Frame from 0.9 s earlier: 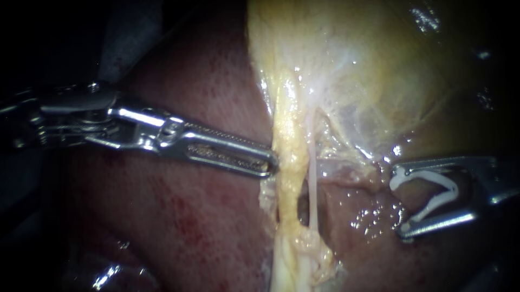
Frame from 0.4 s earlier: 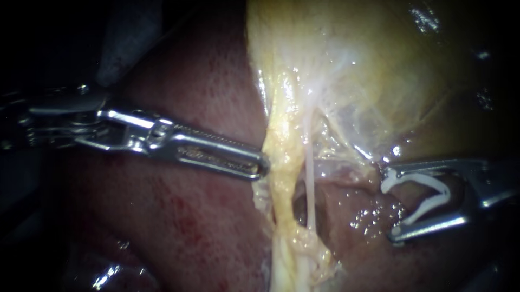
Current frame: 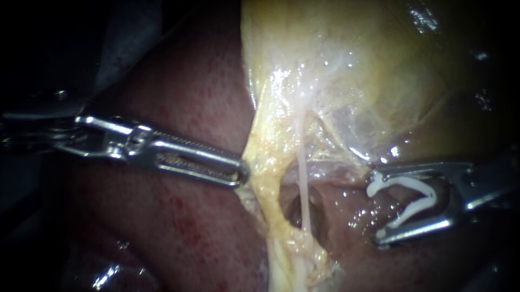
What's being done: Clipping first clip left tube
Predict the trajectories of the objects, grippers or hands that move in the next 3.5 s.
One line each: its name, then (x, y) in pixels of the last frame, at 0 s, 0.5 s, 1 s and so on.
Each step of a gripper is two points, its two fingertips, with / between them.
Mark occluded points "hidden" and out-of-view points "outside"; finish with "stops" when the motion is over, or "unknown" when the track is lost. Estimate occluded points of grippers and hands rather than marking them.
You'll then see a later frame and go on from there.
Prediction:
white surgical clip: (402, 204) (345, 213) (320, 206) (299, 215) (285, 228) (276, 233) stops
left gripper: (245, 178)/(245, 171) (243, 188)/(243, 181) (246, 189)/(246, 183) (247, 190)/(247, 183) stops
right gripper: (370, 174)/(377, 241) (316, 186)/(315, 249) (294, 179)/(290, 237) (275, 192)/(270, 246) (260, 209)/(257, 259) (250, 217)/(248, 260) (248, 229)/(247, 254) (251, 236)/(250, 249)

